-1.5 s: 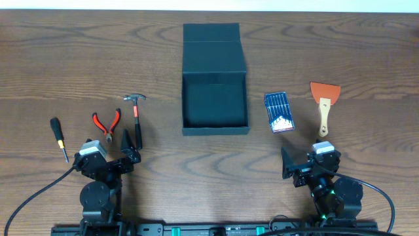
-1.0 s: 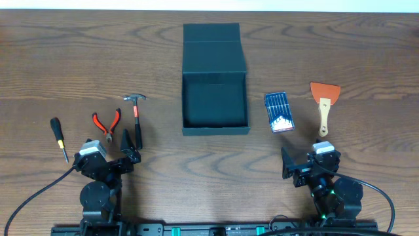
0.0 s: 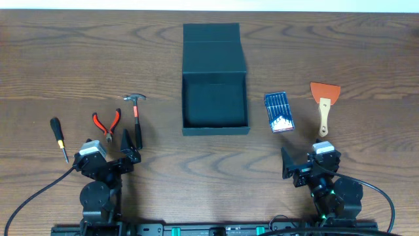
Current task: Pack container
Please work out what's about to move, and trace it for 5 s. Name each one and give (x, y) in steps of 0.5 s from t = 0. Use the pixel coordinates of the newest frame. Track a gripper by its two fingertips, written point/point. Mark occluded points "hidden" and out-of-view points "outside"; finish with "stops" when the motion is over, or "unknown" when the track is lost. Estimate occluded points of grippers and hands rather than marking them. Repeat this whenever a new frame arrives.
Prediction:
orange scraper with wooden handle: (325, 106) (325, 106) (325, 106) (325, 106) (325, 106) (325, 106) (325, 106) (325, 106) (325, 106) (325, 106) (317, 100)
robot's left gripper: (91, 140)/(125, 131) (94, 138)/(128, 130) (94, 129)/(130, 122) (88, 93)/(125, 89) (83, 97)/(118, 91) stops
robot's right gripper: (283, 149)/(316, 141) (282, 149)/(314, 141) (287, 140)/(321, 134) (289, 117)/(322, 116) (323, 102)/(349, 112) (320, 97)/(346, 104) (313, 104)/(334, 109) (313, 109)/(334, 113) (311, 108)/(335, 112) (317, 106)/(330, 109) (319, 108)/(327, 109)

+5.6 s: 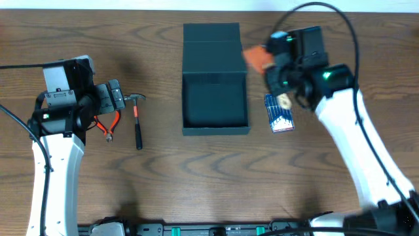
orange scraper with wooden handle: (268, 75) (218, 87) (211, 91) (212, 100) (213, 109) stops
robot's right gripper: (259, 76)/(269, 71) (215, 97)/(216, 86) (210, 99)/(210, 89) (212, 107)/(212, 98) (211, 110)/(214, 89) (261, 75)/(274, 65) (272, 106)/(299, 104) (270, 110)/(297, 107) (270, 106)/(297, 102) (266, 113)/(293, 109) (270, 112)/(292, 108)

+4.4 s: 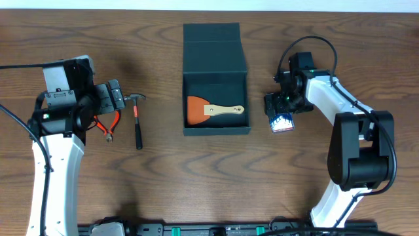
blue precision screwdriver set: (279, 112) (281, 110) (284, 108) (272, 84) (227, 95) (216, 94) stops
robot's left gripper: (83, 97)/(118, 91) (83, 97)/(118, 91) (83, 97)/(118, 91) (83, 97)/(118, 91) (83, 97)/(118, 91) (83, 97)/(118, 91) (83, 97)/(118, 91) (83, 97)/(118, 91) (87, 101)/(122, 95) (119, 110)/(150, 107) (121, 113)/(151, 111)
robot's right gripper: (266, 112)/(293, 109) (270, 112)/(292, 108) (271, 110)/(291, 107) (258, 86)/(279, 75) (222, 101)/(228, 77) (212, 102)/(215, 81) (212, 110)/(217, 82) (215, 75)/(234, 44) (320, 66)/(355, 71) (318, 85)/(348, 96) (316, 85)/(346, 96)

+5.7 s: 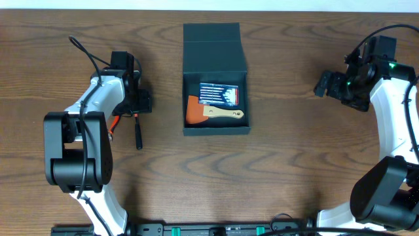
small claw hammer: (136, 121) (136, 121) (135, 122) (134, 112) (133, 95) hidden hidden hidden (216, 106) stops
robot's left gripper: (127, 110)/(147, 109) (132, 110)/(141, 110) (136, 111)/(137, 111) (134, 107)/(134, 107) (178, 86)/(179, 86) (217, 101)/(218, 101) (226, 93)/(226, 94) (225, 99)/(225, 101) (218, 82)/(224, 96) (138, 54)/(164, 72) (93, 103)/(116, 109)

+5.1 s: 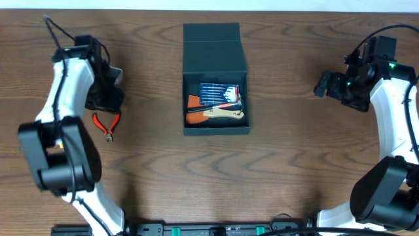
red-handled pliers: (107, 125) (107, 125) (108, 128) (115, 114) hidden hidden (217, 117) stops
robot's left gripper: (101, 109)/(118, 114) (110, 120)/(123, 123) (117, 127)/(119, 127) (126, 118)/(127, 118) (177, 95)/(177, 96) (211, 111)/(211, 112) (216, 107)/(214, 113) (196, 89)/(197, 97) (65, 80)/(87, 84) (53, 133)/(71, 129) (49, 132)/(65, 128)

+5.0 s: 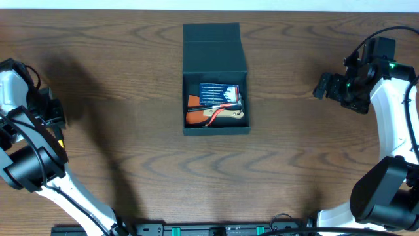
black and yellow screwdriver: (60, 139) (60, 139) (60, 139) (68, 128) (126, 91) hidden hidden hidden (219, 83) stops
robot's left gripper: (49, 132)/(65, 128) (51, 129)/(67, 126) (51, 135)/(66, 131) (68, 125)/(70, 124) (130, 73)/(132, 74) (220, 95)/(219, 96) (217, 90)/(217, 91) (217, 78)/(216, 95) (140, 31)/(141, 31) (145, 50)/(145, 49) (163, 68)/(163, 68)
robot's right gripper: (315, 92)/(345, 104) (314, 95)/(344, 107) (314, 96)/(344, 108) (314, 97)/(344, 109) (314, 97)/(344, 109) (314, 97)/(344, 108) (314, 96)/(344, 108) (314, 94)/(344, 105) (316, 48)/(328, 54) (275, 64)/(275, 64) (250, 69)/(250, 69)

